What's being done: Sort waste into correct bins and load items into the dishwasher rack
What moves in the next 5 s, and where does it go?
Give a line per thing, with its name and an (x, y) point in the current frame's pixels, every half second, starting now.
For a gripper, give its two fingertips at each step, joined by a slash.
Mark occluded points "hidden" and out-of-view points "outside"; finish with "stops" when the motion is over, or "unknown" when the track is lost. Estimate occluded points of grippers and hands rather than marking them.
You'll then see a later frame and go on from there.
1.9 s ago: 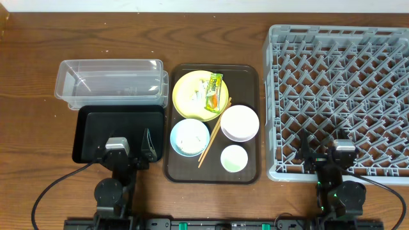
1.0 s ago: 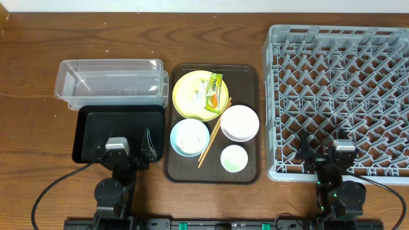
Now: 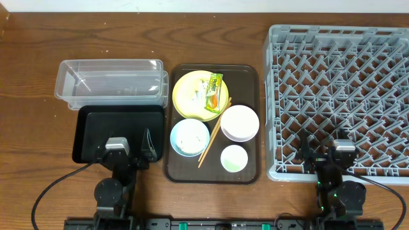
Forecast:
crumpled white tissue: (200, 91) (200, 91) (200, 91) (200, 91) (200, 91) (200, 91) (200, 90) (195, 73) hidden hidden hidden
robot's left gripper: (113, 131)/(146, 130) (114, 132)/(147, 131) (113, 124)/(147, 122) (125, 119)/(158, 116) (143, 82)/(174, 84) (179, 77)/(204, 84) (188, 98)/(200, 101) (192, 88)/(193, 89) (136, 78)/(142, 77) (144, 70)/(162, 66) (192, 75)/(211, 77)
robot's right gripper: (304, 130)/(339, 130) (303, 130)/(339, 131) (309, 122)/(347, 123) (308, 113)/(345, 114) (306, 111)/(343, 113) stops

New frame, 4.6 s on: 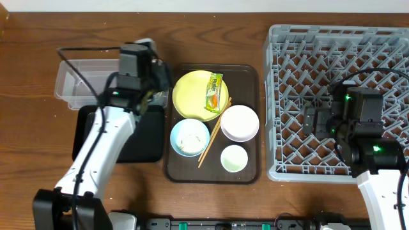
green and orange snack wrapper: (213, 92) (213, 92) (213, 92) (213, 92) hidden (140, 88) stops
robot's left gripper: (154, 69)/(174, 67) (198, 78)/(217, 81) (208, 94)/(226, 98) (211, 98)/(212, 98) (154, 63)/(154, 63) (123, 79)/(136, 67) (127, 82)/(152, 69) (152, 110)/(180, 105) (170, 118)/(197, 117) (190, 130)/(212, 133) (201, 136)/(212, 138)

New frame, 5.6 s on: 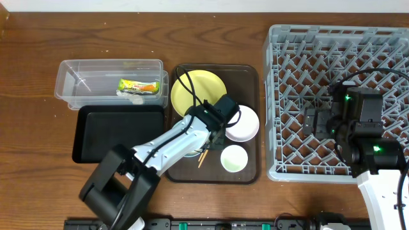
light blue bowl: (190, 137) (171, 136) (142, 135) (141, 130) (139, 126) (138, 121) (137, 117) (135, 116) (135, 115) (160, 125) (180, 134)
white rice: hidden hidden (140, 142) (137, 135) (135, 138) (133, 140) stops
robot's left gripper: (209, 142)/(209, 142) (192, 133)/(193, 133) (160, 127)/(160, 127) (151, 120)/(151, 120) (137, 112)/(137, 111) (127, 105)/(127, 104) (126, 103)/(126, 103) (125, 103)/(124, 102) (125, 103)/(125, 103) (164, 112)/(165, 112) (201, 138)/(202, 138)

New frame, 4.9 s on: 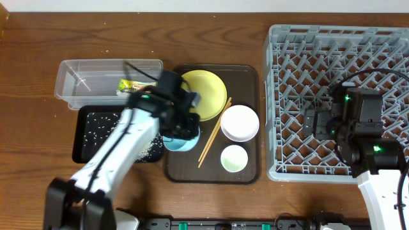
light blue bowl: (180, 133) (181, 139) stops
pale green cup: (234, 158) (234, 158) (234, 158) (233, 159) (232, 160) (226, 121) (224, 85) (244, 96) (252, 100) (258, 103) (258, 101)
robot's left gripper: (198, 133)/(199, 133) (200, 144)/(203, 145) (190, 133)/(209, 138) (211, 144)/(230, 153) (224, 157)/(227, 158) (211, 128)/(212, 128) (222, 88)/(222, 88) (239, 99)/(239, 99) (248, 109)/(248, 109) (251, 109)/(251, 109) (252, 107)/(252, 107)
robot's right gripper: (306, 114)/(342, 115) (306, 114)/(342, 115) (306, 114)/(342, 115) (306, 114)/(342, 115) (306, 115)/(342, 116) (311, 111)/(349, 113) (284, 109)/(314, 104) (259, 124)/(274, 103) (259, 120)/(263, 88) (260, 120)/(262, 91) (261, 116)/(262, 94)

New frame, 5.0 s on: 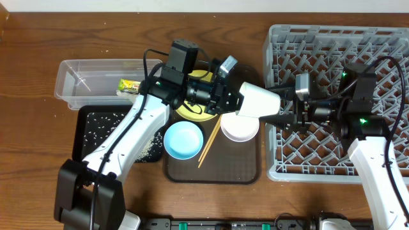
pale green cup: (258, 101) (265, 87) (322, 99) (359, 131) (350, 137) (345, 140) (346, 139) (346, 139) hidden hidden (346, 139)
pale pink bowl: (240, 123) (240, 123) (240, 123) (240, 123) (240, 123) (240, 123) (240, 123) (239, 123) (238, 123) (237, 123) (260, 85)
robot's left gripper: (252, 107)/(252, 107) (224, 104)/(235, 102) (165, 99)/(180, 98) (162, 99)/(178, 97) (161, 99)/(178, 97) (159, 103)/(179, 100) (158, 106)/(179, 103) stops
robot's right gripper: (261, 116)/(262, 94) (267, 97)/(278, 85) (321, 103)/(341, 104) (355, 130)/(375, 138) (340, 134)/(363, 145) (332, 125)/(364, 140) (296, 85)/(327, 79) (239, 104)/(259, 90) (238, 118)/(250, 109) (248, 113)/(248, 113) (272, 75)/(272, 75)

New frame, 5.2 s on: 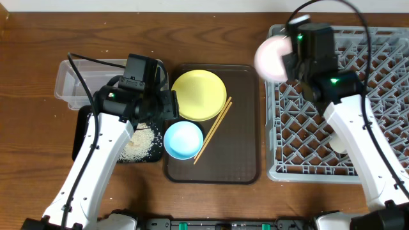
light blue bowl: (183, 141) (183, 141) (183, 141) (183, 141) (183, 141) (183, 141) (183, 141) (183, 141) (185, 141) (207, 124) (288, 42)
pale pink bowl: (276, 59) (315, 35) (307, 41) (306, 37) (301, 44) (295, 54) (290, 59) (286, 62) stops
robot's left gripper: (158, 107)/(179, 105) (158, 107)/(178, 105) (158, 107)/(179, 105) (158, 107)/(178, 105) (158, 107)/(178, 105) (158, 107)/(178, 105) (149, 116)/(170, 113) (110, 128)/(130, 117) (104, 130)/(123, 118) stops
robot's right gripper: (303, 48)/(303, 48) (333, 31)/(333, 31) (316, 41)/(316, 41) (317, 37)/(317, 37) (318, 40)/(318, 40) (303, 63)/(313, 60) (269, 71)/(302, 63) (209, 108)/(231, 97) (198, 137)/(205, 132) (213, 115)/(213, 115) (323, 39)/(323, 39)

